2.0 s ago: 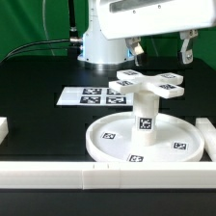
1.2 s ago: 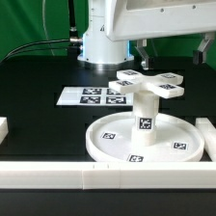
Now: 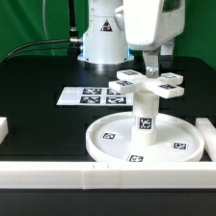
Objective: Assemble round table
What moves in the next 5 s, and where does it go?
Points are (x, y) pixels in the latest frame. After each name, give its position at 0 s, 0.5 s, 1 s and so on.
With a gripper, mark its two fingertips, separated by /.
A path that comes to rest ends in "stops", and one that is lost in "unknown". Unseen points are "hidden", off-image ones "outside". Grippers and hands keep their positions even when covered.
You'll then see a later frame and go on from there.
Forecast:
gripper: (157, 74)/(169, 65) (145, 80)/(151, 72) (143, 84)/(149, 75) (143, 89)/(149, 79) (144, 87)/(148, 81) (138, 87)/(152, 81) (135, 87)/(158, 83) (133, 86)/(160, 83) (134, 84)/(160, 85) (135, 83)/(157, 85) (140, 82)/(152, 86)

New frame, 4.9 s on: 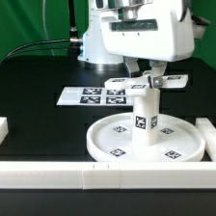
gripper: (139, 83)/(153, 86) (145, 82)/(148, 88) (148, 71)/(158, 78) (144, 72)/(165, 77) (141, 71)/(179, 70) (136, 72)/(179, 68) (135, 73)/(174, 66) (141, 76)/(163, 65) (146, 78)/(154, 66) (151, 80)/(144, 69) (149, 86)/(143, 74)

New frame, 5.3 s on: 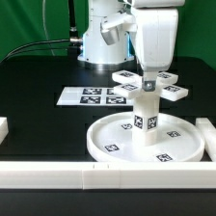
white cross-shaped table base: (148, 86) (148, 87) (145, 86) (142, 86) (143, 86) (144, 86) (146, 87) (148, 88) stops
white table leg: (146, 118) (146, 118) (143, 118) (141, 117) (141, 117) (142, 118) (144, 118) (146, 118) stops
white round tabletop: (146, 139) (146, 139) (143, 139) (141, 138) (141, 138) (142, 139) (144, 139) (146, 139) stops
gripper: (148, 88)/(143, 75) (148, 93)/(142, 79) (144, 90)/(142, 81) (138, 90)/(145, 81) (131, 89)/(152, 83) (131, 89)/(157, 85) (133, 88)/(160, 87) (136, 87)/(160, 89) (138, 86)/(156, 90) (144, 85)/(151, 92) (145, 84)/(152, 93)

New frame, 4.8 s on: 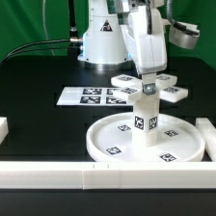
gripper: (145, 85)/(149, 92) (148, 75)/(161, 83) (144, 75)/(171, 80) (140, 77)/(179, 77) (139, 78)/(181, 74) (141, 80)/(179, 73) (149, 83)/(166, 72) (152, 85)/(156, 73) (151, 88)/(144, 76) (150, 91)/(145, 79) (149, 94)/(144, 81)

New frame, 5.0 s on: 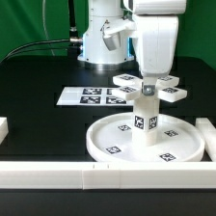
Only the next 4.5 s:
white cross-shaped table base: (148, 89) (146, 88) (144, 88) (144, 89) (147, 88) (146, 88) (146, 88) (146, 89) (147, 89) (148, 90)
gripper: (149, 94)/(144, 81) (146, 92)/(144, 83) (138, 91)/(149, 83) (135, 91)/(152, 85) (133, 89)/(159, 85) (132, 88)/(160, 87) (134, 87)/(159, 88) (136, 86)/(157, 89) (141, 86)/(153, 91) (144, 85)/(153, 91)

